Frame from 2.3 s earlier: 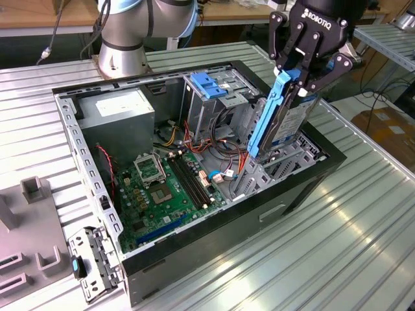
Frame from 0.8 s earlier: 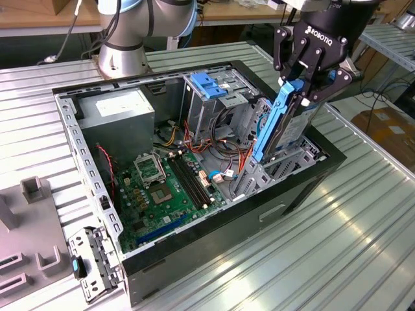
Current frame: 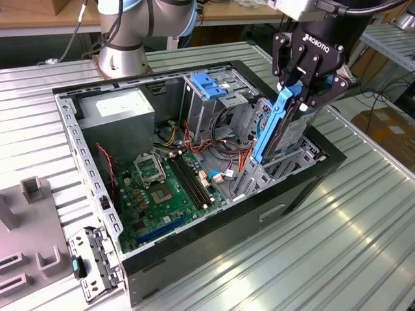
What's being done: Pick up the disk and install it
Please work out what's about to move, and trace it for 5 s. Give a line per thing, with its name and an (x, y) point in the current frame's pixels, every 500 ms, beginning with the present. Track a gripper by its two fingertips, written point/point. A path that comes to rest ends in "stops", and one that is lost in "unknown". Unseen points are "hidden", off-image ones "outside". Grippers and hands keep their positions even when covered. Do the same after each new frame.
hard drive in blue caddy: (290, 120) (289, 122) (288, 125) (278, 145) (266, 169) stops
gripper: (284, 104)/(295, 115) (282, 108)/(293, 118) (280, 111)/(292, 121) (280, 111)/(292, 122) (277, 114)/(291, 127) (279, 122)/(287, 130) (288, 127)/(288, 127) (288, 127)/(288, 127) (289, 126)/(290, 127) (299, 123)/(300, 124) (306, 122)/(306, 123)

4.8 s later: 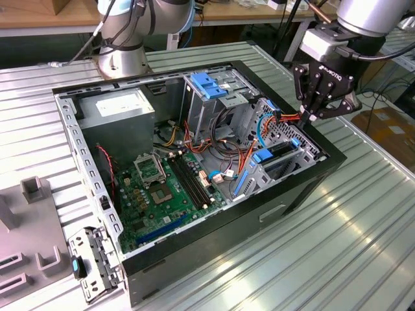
gripper: (305, 122)/(305, 123) (306, 122)/(306, 122) (304, 116)/(305, 116) (302, 111)/(303, 111) stops

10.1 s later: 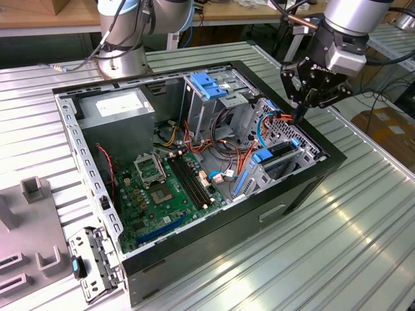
black power connector with colored wires: (294, 119) (293, 119) (293, 120) (291, 121) (289, 122) (289, 123) (287, 124) (285, 126) (283, 129) (283, 134) (283, 136)
gripper: (297, 114)/(300, 114) (297, 114)/(300, 115) (297, 115)/(300, 116) (294, 117)/(297, 118) (292, 118)/(295, 119) (292, 118)/(295, 120) (292, 119)/(295, 121) (290, 121)/(292, 123) (288, 123)/(290, 125) (289, 129)/(291, 131) (288, 132)/(291, 134)

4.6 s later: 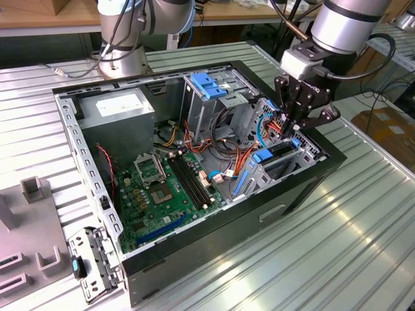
gripper: (288, 130)/(290, 132) (289, 132)/(291, 134) (288, 134)/(291, 136) (288, 136)/(290, 138) (288, 136)/(290, 138) (287, 136)/(290, 138) (287, 138)/(289, 140) (286, 138)/(288, 141) (286, 136)/(291, 141) (288, 133)/(292, 138) (290, 135)/(290, 136)

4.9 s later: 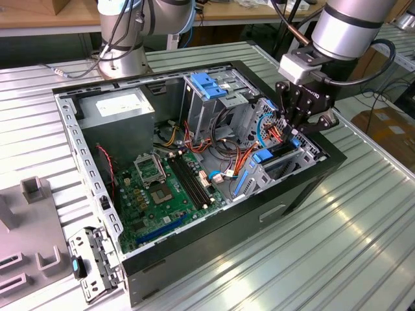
gripper: (290, 135)/(290, 136) (290, 135)/(290, 136) (290, 135)/(290, 136) (286, 137)/(286, 137) (289, 130)/(290, 131) (296, 119)/(296, 119) (291, 115)/(291, 115) (286, 110)/(287, 110) (279, 104)/(279, 104) stops

